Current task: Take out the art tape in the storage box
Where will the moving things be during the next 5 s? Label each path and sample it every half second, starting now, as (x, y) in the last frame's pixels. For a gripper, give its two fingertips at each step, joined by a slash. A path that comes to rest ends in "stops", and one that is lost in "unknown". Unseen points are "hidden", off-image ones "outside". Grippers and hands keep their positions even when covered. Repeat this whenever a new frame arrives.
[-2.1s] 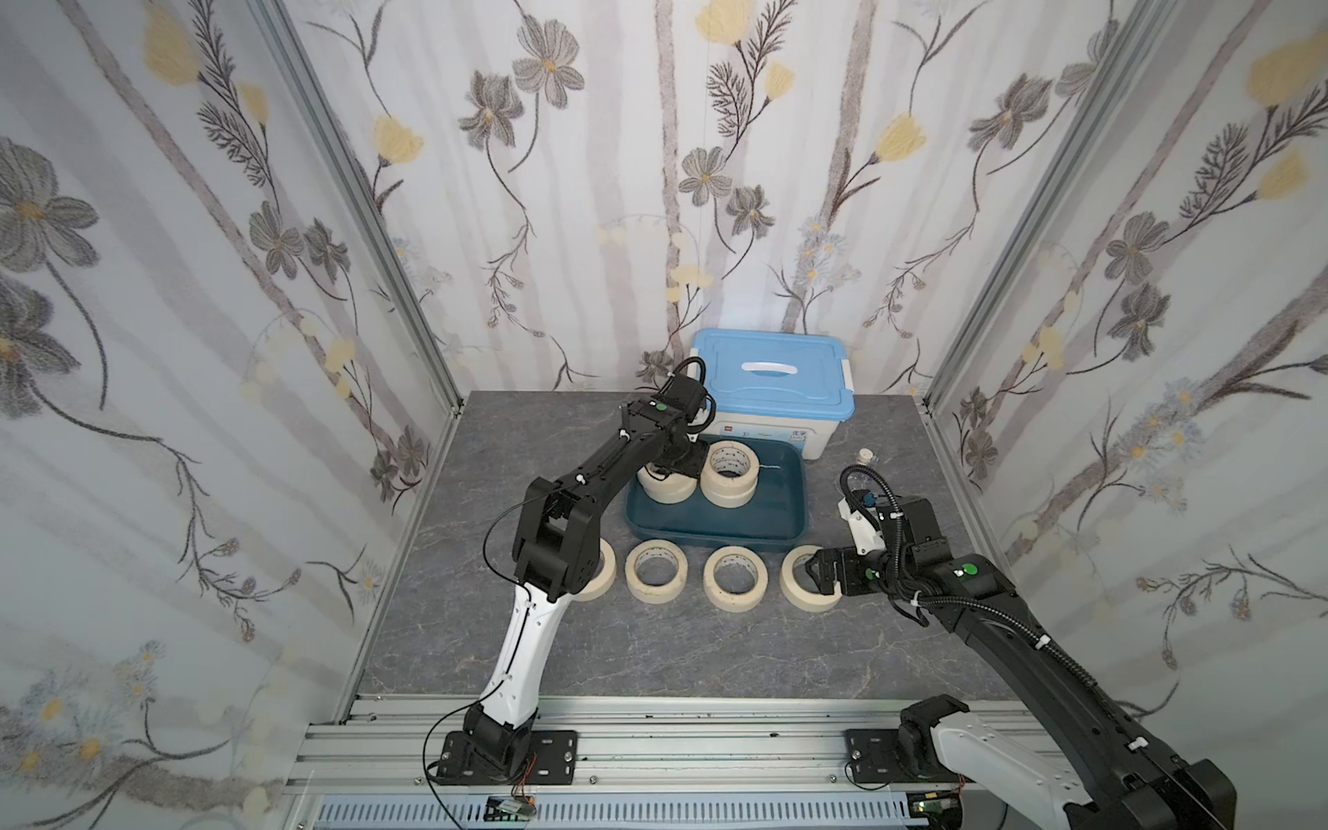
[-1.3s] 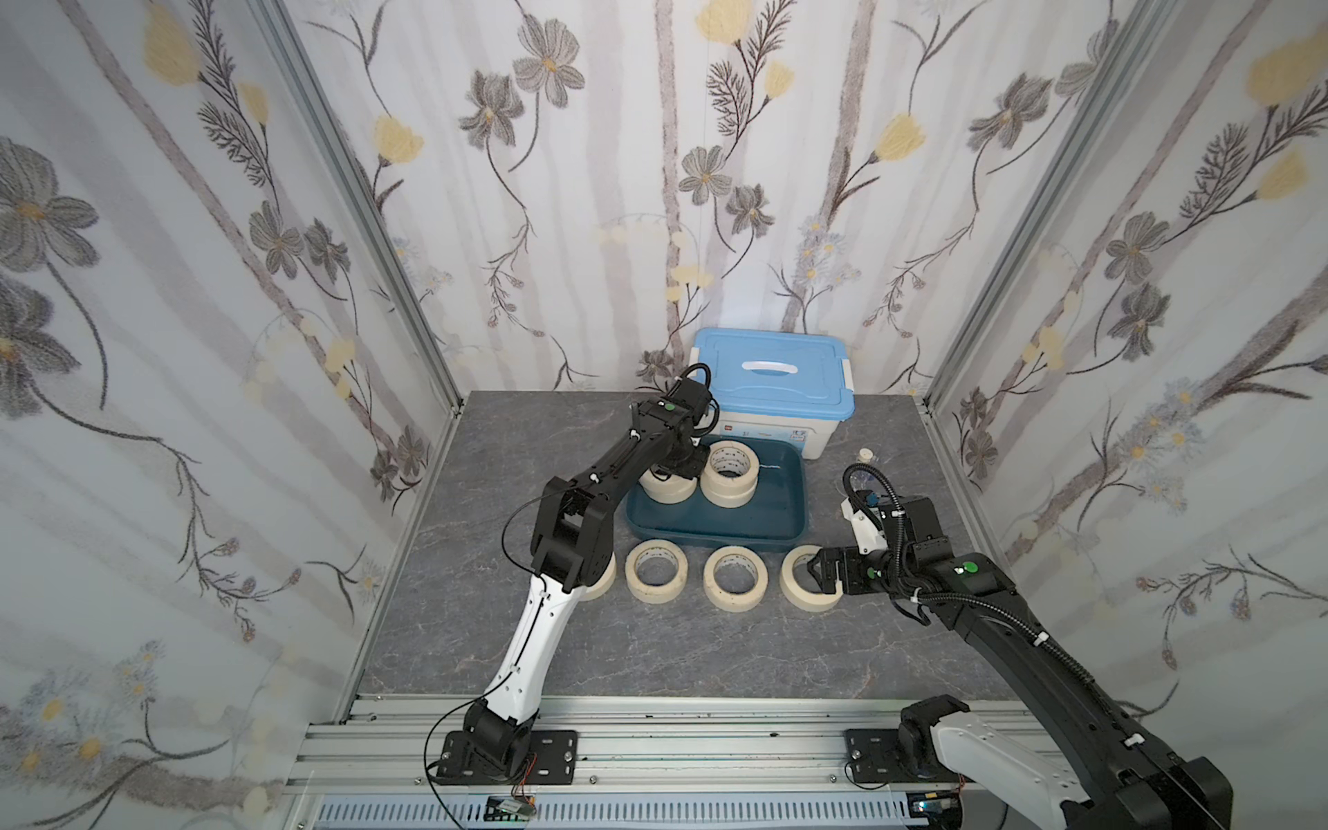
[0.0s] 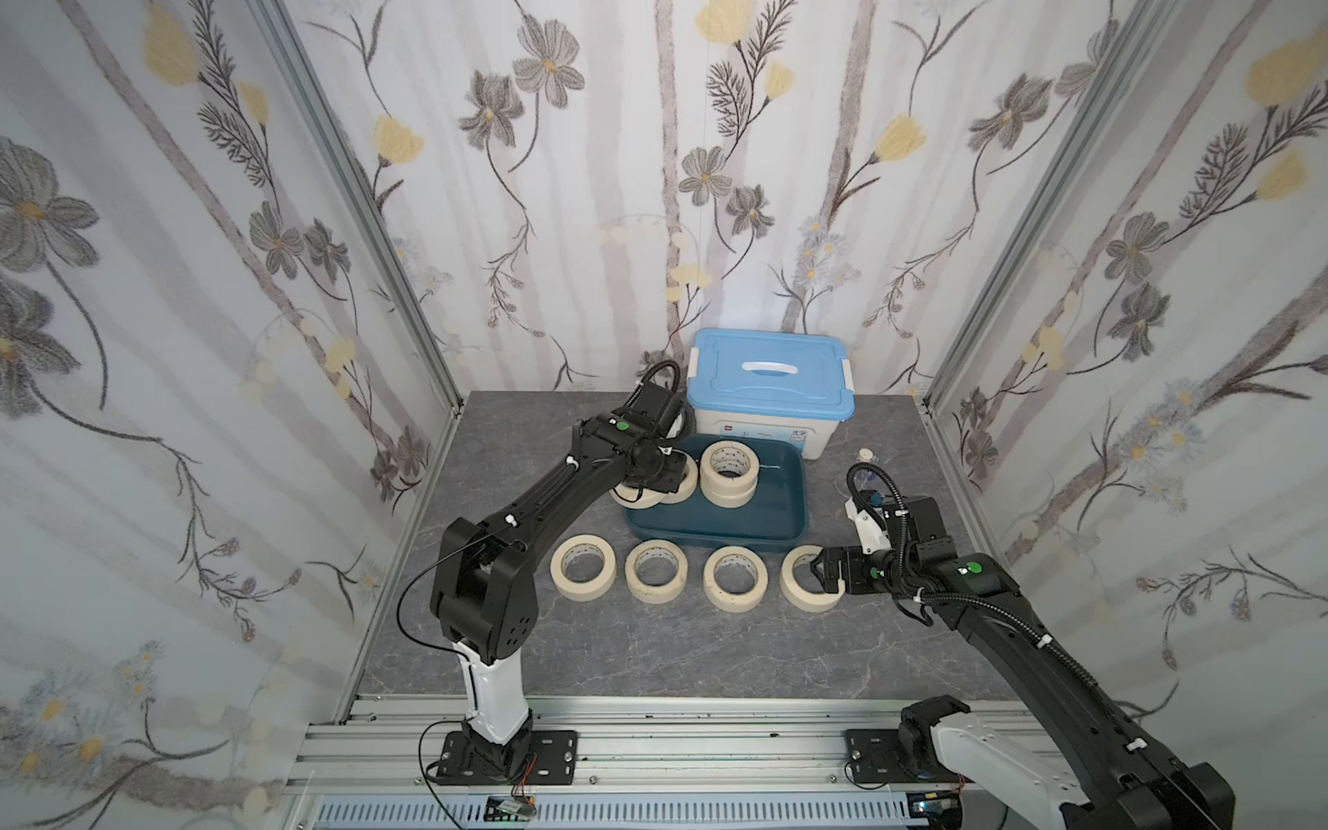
cream tape roll: (641, 481) (595, 539) (564, 598) (554, 633) stops
left gripper: (660, 481)/(672, 486) (616, 542)/(627, 546) (585, 596)/(597, 601) (576, 626)/(589, 630) (583, 632)/(595, 637) (582, 630)/(597, 635) (580, 621)/(603, 627) (590, 595)/(617, 602) (620, 548)/(647, 557) (655, 513)/(681, 521) (672, 493)/(699, 503)

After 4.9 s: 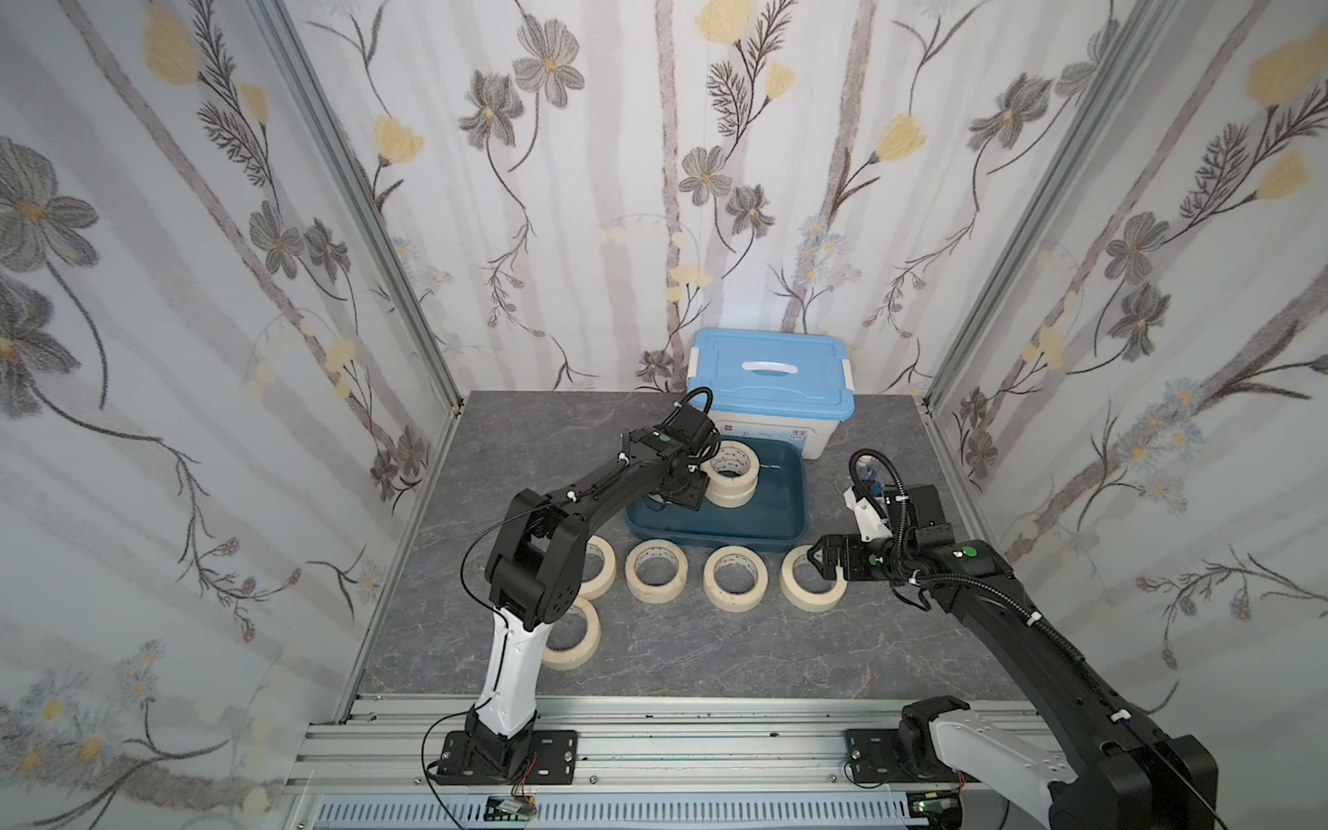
cream tape roll: (668, 475) (668, 475) (666, 477) (664, 481) (661, 478) (658, 482) (647, 516) (638, 553) (635, 598) (643, 624) (643, 632)
left gripper: (670, 496)/(697, 506) (676, 483)/(703, 492) (675, 483)/(696, 492) (678, 485)/(691, 491) (678, 480)/(689, 486) (675, 482)/(685, 488) (665, 519)/(677, 524) (657, 557)/(669, 561) (656, 599)/(668, 603) (664, 624)/(676, 628) (664, 632)/(676, 636)
right gripper: (809, 554)/(824, 581) (809, 556)/(824, 583) (809, 556)/(824, 583) (809, 556)/(824, 583) (809, 556)/(824, 583) (809, 555)/(823, 582) (806, 551)/(820, 577) (803, 546)/(817, 571) (801, 538)/(815, 563) (799, 531)/(813, 555) (799, 528)/(813, 552)

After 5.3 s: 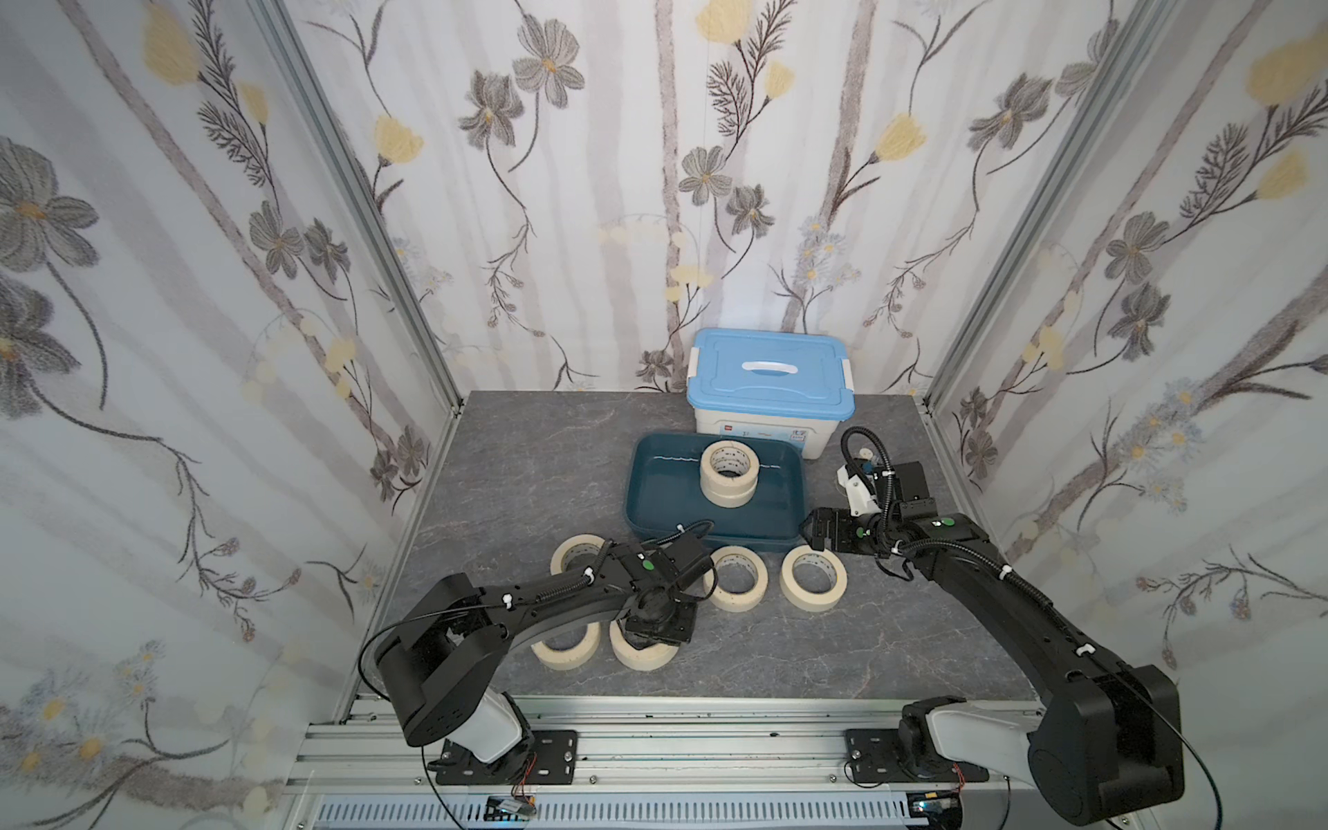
cream tape roll: (730, 467) (730, 467) (730, 467) (730, 467) (730, 467) (730, 467) (730, 468) (729, 470) (732, 470) (743, 490) (749, 539)
left gripper: (664, 637)/(676, 641) (662, 636)/(682, 641) (666, 621)/(691, 628) (673, 597)/(701, 605) (675, 580)/(705, 588) (671, 578)/(701, 586) (668, 577)/(697, 585) (667, 577)/(696, 585) (661, 577)/(690, 586) (647, 569)/(676, 577) (638, 561)/(667, 566)
right gripper: (799, 527)/(813, 550) (799, 526)/(813, 548) (799, 516)/(812, 539) (795, 500)/(808, 522) (774, 479)/(786, 499) (754, 462)/(764, 481) (745, 456)/(756, 473) (747, 461)/(757, 471) (751, 463)/(761, 470) (763, 483)/(774, 489) (769, 528)/(780, 534)

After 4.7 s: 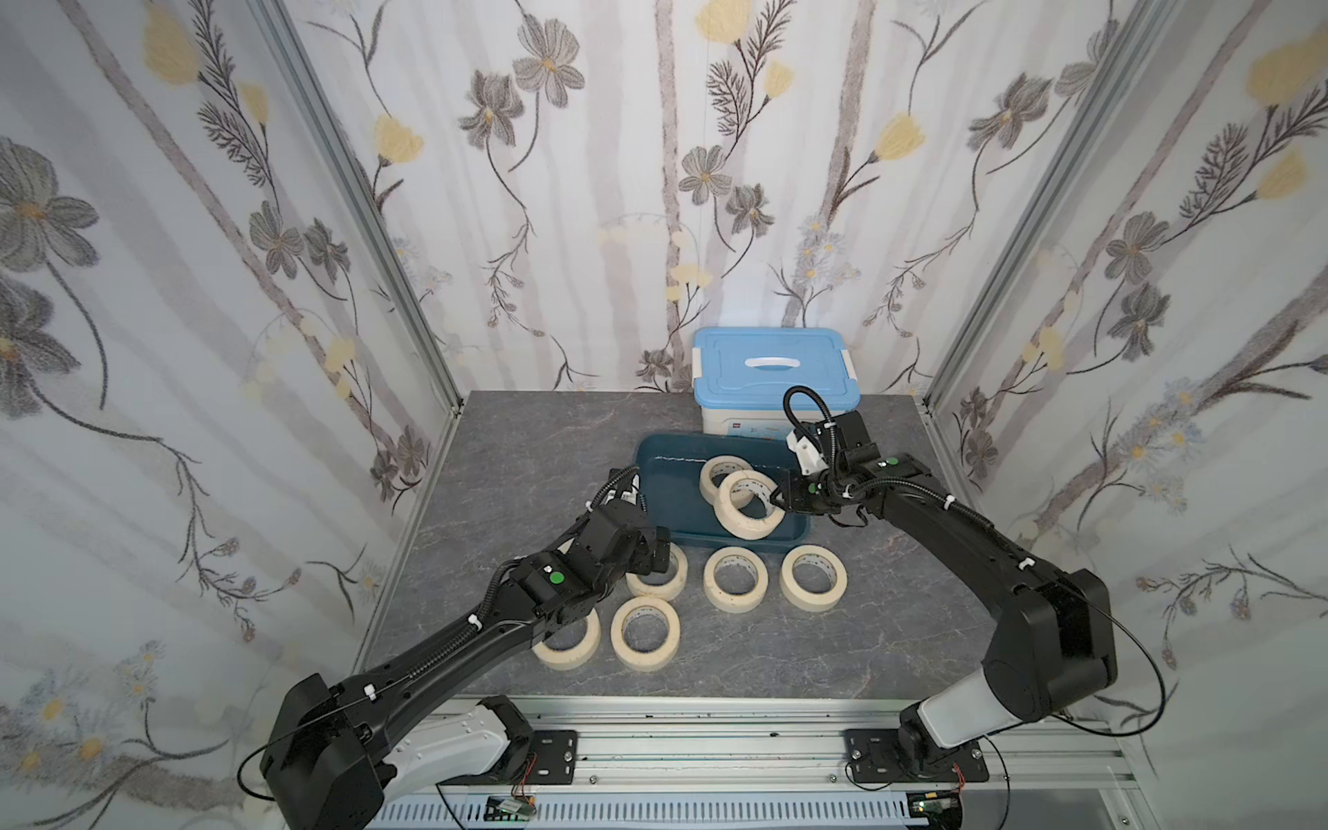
cream tape roll: (749, 504) (748, 562) (747, 620) (744, 644) stops
right gripper: (770, 496)/(780, 502) (768, 550)/(779, 556) (766, 603)/(778, 609) (762, 625)/(774, 631) (756, 625)/(767, 633) (753, 625)/(764, 633) (748, 621)/(765, 633) (749, 606)/(768, 624) (759, 562)/(775, 583) (755, 507)/(768, 527) (744, 488)/(758, 506)

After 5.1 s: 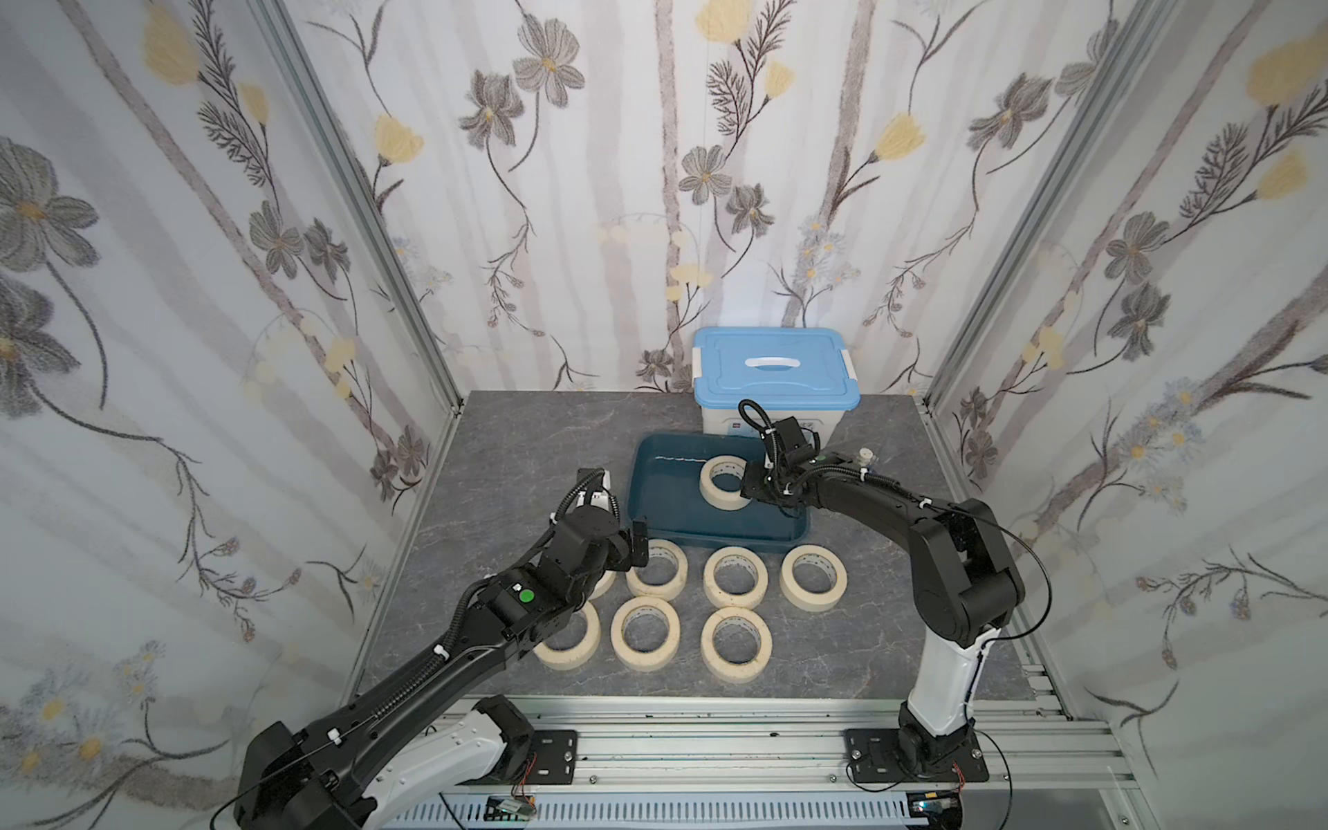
cream tape roll: (726, 481) (726, 481) (726, 483) (728, 487) (737, 494) (759, 517) (794, 567) (823, 617) (834, 652) (829, 655) (820, 647)
left gripper: (618, 560)/(647, 564) (616, 564)/(645, 569) (616, 566)/(643, 571) (616, 566)/(644, 570) (617, 564)/(646, 568) (621, 560)/(650, 564) (629, 551)/(658, 555) (635, 545)/(664, 550) stops
right gripper: (741, 483)/(755, 500) (741, 483)/(753, 498) (741, 486)/(752, 494) (745, 487)/(755, 495) (755, 493)/(765, 501) (780, 515)/(790, 522) (815, 563)/(826, 570) (845, 606)/(856, 612) (854, 635)/(867, 641) (846, 639)/(859, 645) (838, 632)/(851, 639)

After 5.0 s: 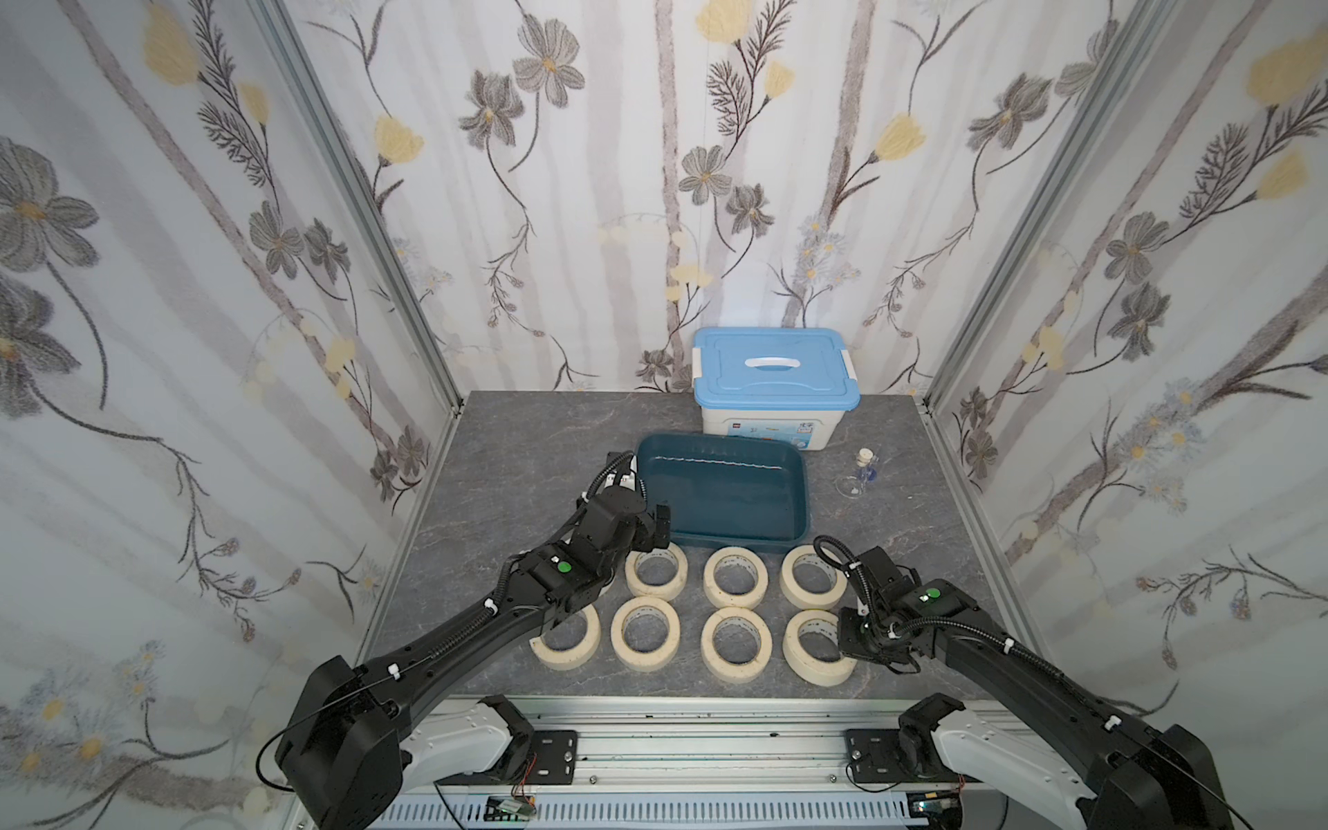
left gripper: (639, 542)/(668, 548) (639, 542)/(668, 548) (634, 535)/(663, 537) (583, 522)/(610, 514) (544, 518)/(568, 503) (530, 522)/(551, 509) (533, 531)/(556, 521) (542, 542)/(563, 534) (554, 542)/(575, 537) (542, 533)/(562, 529) (546, 535)/(564, 531)
right gripper: (838, 633)/(851, 639) (836, 627)/(853, 641) (838, 616)/(853, 638) (855, 576)/(866, 602) (871, 537)/(876, 563) (881, 530)/(884, 550) (865, 541)/(871, 560) (843, 538)/(848, 560) (834, 533)/(838, 556) (832, 525)/(834, 548) (822, 525)/(826, 548)

